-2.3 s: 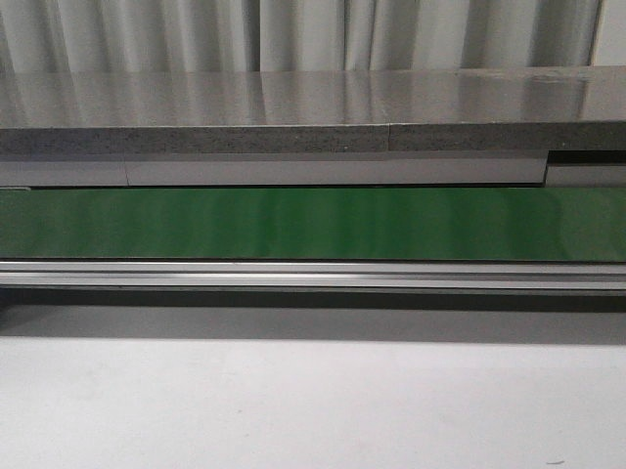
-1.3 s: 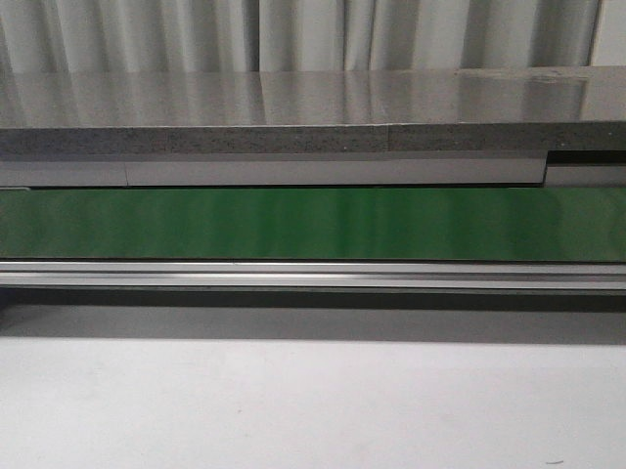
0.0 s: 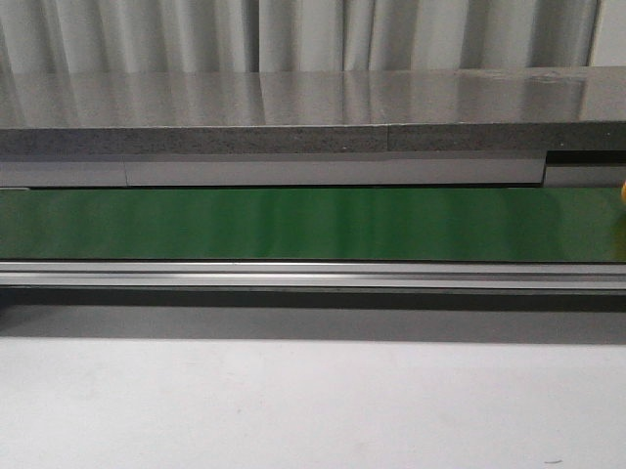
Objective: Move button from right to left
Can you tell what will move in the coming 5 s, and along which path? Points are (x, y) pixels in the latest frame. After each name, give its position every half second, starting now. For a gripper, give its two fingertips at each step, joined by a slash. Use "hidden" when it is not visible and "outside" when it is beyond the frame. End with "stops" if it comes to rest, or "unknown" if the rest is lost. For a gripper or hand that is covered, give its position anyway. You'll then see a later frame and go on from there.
black push button with yellow cap: (624, 207) (624, 208) (583, 208) (540, 208) (495, 208) (449, 208) (404, 208) (359, 208) (314, 208) (270, 208) (227, 208)

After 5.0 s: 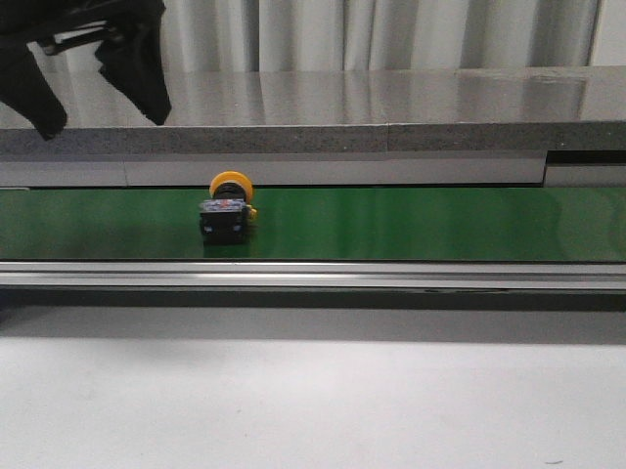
black push button with yellow cap: (227, 208) (188, 208) (149, 207) (127, 207) (110, 207) hidden hidden hidden hidden hidden hidden
black robot gripper: (51, 137)/(160, 123) (56, 180)/(165, 167) (61, 223)/(170, 211) (73, 228)/(149, 223) (83, 232)/(132, 233) outside outside outside outside outside outside

